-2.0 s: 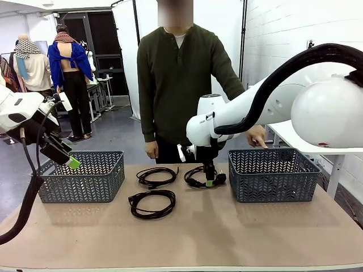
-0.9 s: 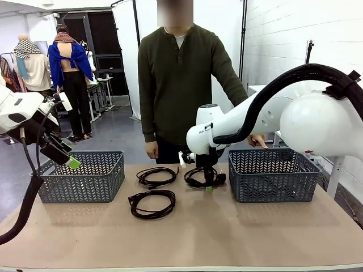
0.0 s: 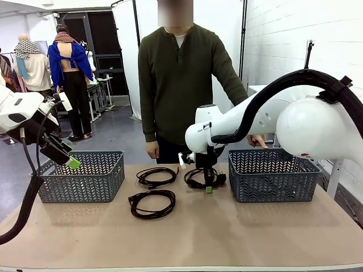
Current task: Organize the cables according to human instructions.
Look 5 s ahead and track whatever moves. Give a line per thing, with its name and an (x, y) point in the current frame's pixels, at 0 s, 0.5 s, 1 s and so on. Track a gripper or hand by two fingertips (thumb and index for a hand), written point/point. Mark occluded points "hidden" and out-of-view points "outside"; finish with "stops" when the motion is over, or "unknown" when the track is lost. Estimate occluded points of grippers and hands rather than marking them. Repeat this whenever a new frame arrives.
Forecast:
coiled black power cord with plug: (204, 178) (208, 178) (202, 172) (199, 160) (211, 145) (232, 131) (245, 137) (258, 143) (266, 147) (266, 147) (266, 151)
hand on the right: (254, 145)/(267, 148) (254, 145)/(267, 148) (254, 145)/(267, 148) (254, 145)/(267, 148) (223, 148)/(228, 151) (216, 153)/(220, 152) (214, 153)/(218, 153) (213, 153)/(216, 154) stops
robot's right gripper: (207, 185)/(208, 192) (207, 188)/(208, 189) (201, 181)/(202, 182) (197, 167)/(198, 168) (209, 146)/(210, 147) (230, 138)/(231, 140) (249, 138)/(250, 140) (262, 147)/(263, 149) (266, 154)/(267, 156) (265, 154)/(266, 156) (265, 159)/(267, 161)

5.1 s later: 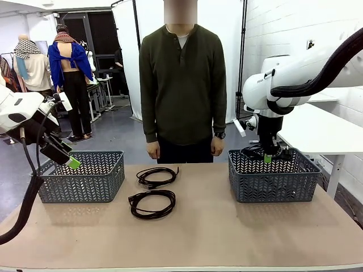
coiled black power cord with plug: (266, 152) (268, 154) (268, 160) (269, 185) stops
hand on the left: (158, 158)/(155, 159) (158, 158)/(155, 159) (158, 158)/(155, 159) (158, 158)/(155, 159) (158, 157)/(154, 158) (157, 157)/(154, 158) (157, 157)/(153, 159) (157, 158)/(153, 159) (157, 158)/(154, 159) (158, 158)/(154, 159) (145, 158)/(141, 162)
robot's right gripper: (266, 160)/(267, 162) (268, 161)/(270, 163) (267, 164)/(269, 167) (264, 159)/(271, 169) (262, 154)/(271, 166) (262, 154)/(271, 166) (262, 154)/(271, 166) (257, 146)/(262, 159) (251, 153)/(252, 165) (249, 166)/(249, 181) (250, 165)/(250, 180)

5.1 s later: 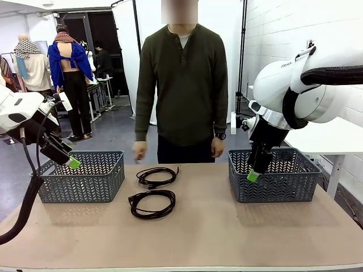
hand on the left: (142, 158)/(137, 163) (109, 145)/(97, 144) (113, 146)/(100, 150) stops
hand on the right: (212, 155)/(216, 157) (219, 154)/(222, 156) (229, 151)/(232, 153) (230, 152)/(234, 153) (226, 153)/(229, 155) (217, 156)/(220, 158) (214, 155)/(217, 157) (213, 155)/(216, 157) stops
robot's left gripper: (77, 166)/(70, 152) (77, 166)/(70, 152) (77, 166)/(70, 152) (77, 166)/(70, 152) (77, 166)/(70, 152) (84, 170)/(77, 155) (104, 172)/(99, 155) (119, 178)/(114, 161) (125, 187)/(121, 171) stops

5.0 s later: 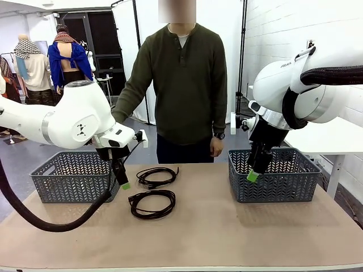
robot's left gripper: (128, 188)/(123, 172) (141, 190)/(137, 176) (146, 197)/(142, 183) (147, 199)/(143, 186) (147, 199)/(143, 186) (148, 200)/(144, 187) (148, 200)/(145, 187) (149, 200)/(145, 188) (149, 201)/(146, 189) (149, 203)/(146, 192) (149, 203)/(147, 192)

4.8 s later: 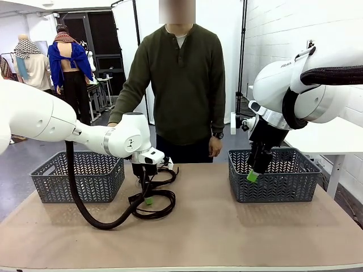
coiled black cable: (153, 204) (153, 204) (154, 209) (149, 206) (133, 188) (117, 171) (104, 162) (100, 161) (100, 160) (92, 157) (86, 155)
hand on the left: (111, 144)/(100, 151) (111, 144)/(100, 151) (111, 144)/(100, 151) (114, 145)/(104, 151) (131, 149)/(123, 154) (147, 153)/(143, 156) (154, 155)/(150, 157) stops
robot's left gripper: (149, 203)/(146, 192) (150, 202)/(148, 194) (150, 201)/(149, 198) (150, 199)/(150, 197) (144, 178)/(144, 177) (123, 159)/(124, 157) (106, 149)/(107, 148) (107, 150)/(108, 148) (106, 150)/(107, 148) (97, 147)/(98, 145) (93, 145)/(94, 144)

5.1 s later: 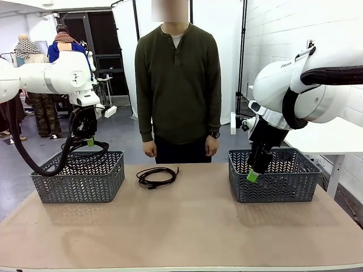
coiled black cable: (85, 155) (85, 158) (87, 160) (86, 169) (85, 177) (83, 186) stops
robot's left gripper: (92, 145)/(93, 144) (92, 148)/(93, 147) (93, 150)/(94, 149) (93, 153)/(94, 152) (92, 155)/(96, 151) (89, 151)/(95, 143) (83, 145)/(92, 136) (84, 145)/(93, 137) (82, 146)/(91, 138) (75, 142)/(85, 135) (78, 144)/(84, 134)

